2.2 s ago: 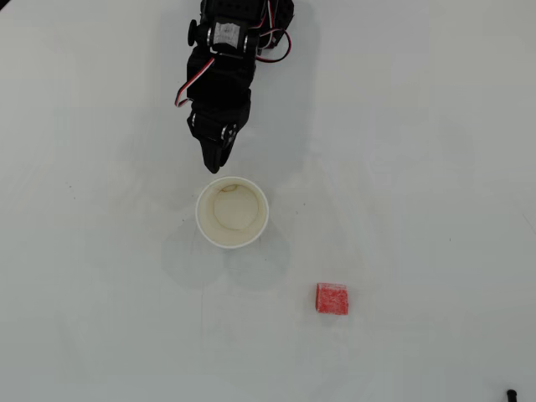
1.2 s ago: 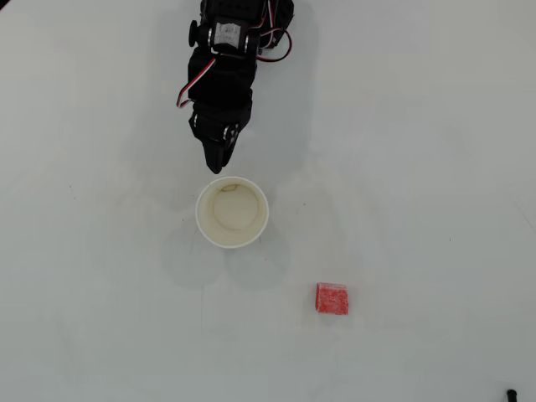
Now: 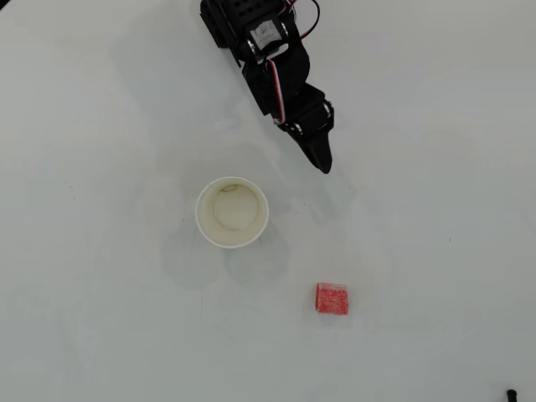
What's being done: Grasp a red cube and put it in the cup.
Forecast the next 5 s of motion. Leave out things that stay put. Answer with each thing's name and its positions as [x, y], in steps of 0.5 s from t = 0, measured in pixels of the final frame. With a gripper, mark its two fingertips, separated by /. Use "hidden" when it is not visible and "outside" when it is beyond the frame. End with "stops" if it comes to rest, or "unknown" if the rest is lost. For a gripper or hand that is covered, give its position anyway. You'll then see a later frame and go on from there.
red cube: [332, 299] [332, 299] [332, 299] [332, 299] [332, 299] [332, 299] [332, 299] [332, 299] [332, 299] [326, 303] [318, 309]
black robot gripper: [321, 168]/[327, 173] [317, 173]/[330, 171] [320, 198]/[340, 194] [304, 218]/[351, 211] [297, 237]/[347, 231] [303, 259]/[352, 252] [315, 272]/[367, 262] [311, 280]/[369, 267] [304, 291]/[364, 278] [300, 301]/[355, 290] [296, 308]/[341, 300]

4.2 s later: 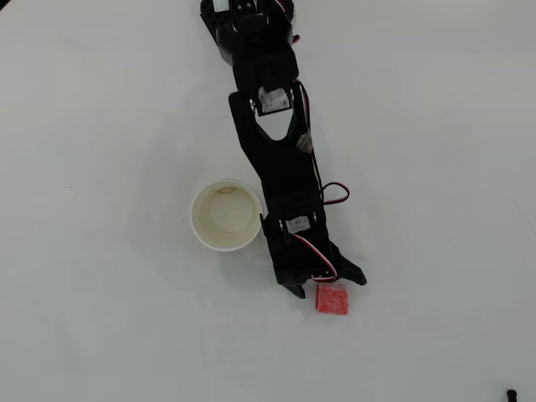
red cube: [332, 299] [323, 305] [314, 311] [306, 317] [301, 310] [306, 289] [289, 266] [264, 246] [244, 230] [229, 216] [231, 210]
black robot gripper: [303, 297]/[363, 284] [298, 304]/[350, 294] [294, 310]/[336, 303] [289, 317]/[322, 313] [285, 309]/[319, 307] [287, 289]/[325, 286] [269, 265]/[309, 266] [245, 241]/[285, 247] [225, 222]/[266, 233] [209, 204]/[251, 221] [206, 193]/[252, 218]

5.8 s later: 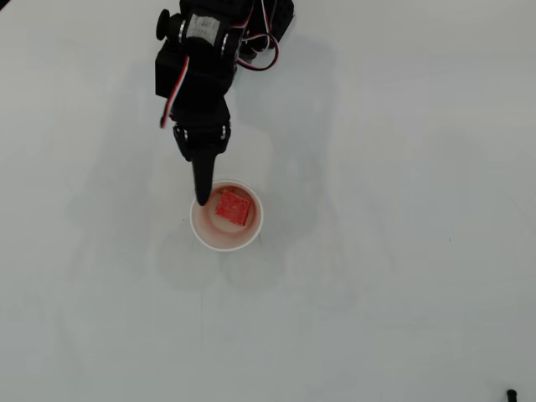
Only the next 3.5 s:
black robot gripper: [204, 178]/[202, 204] [200, 156]/[198, 164] [209, 149]/[208, 155] [219, 142]/[217, 146] [225, 138]/[224, 141] [222, 147]/[220, 151] [219, 156]/[215, 161] [216, 162]/[211, 169]

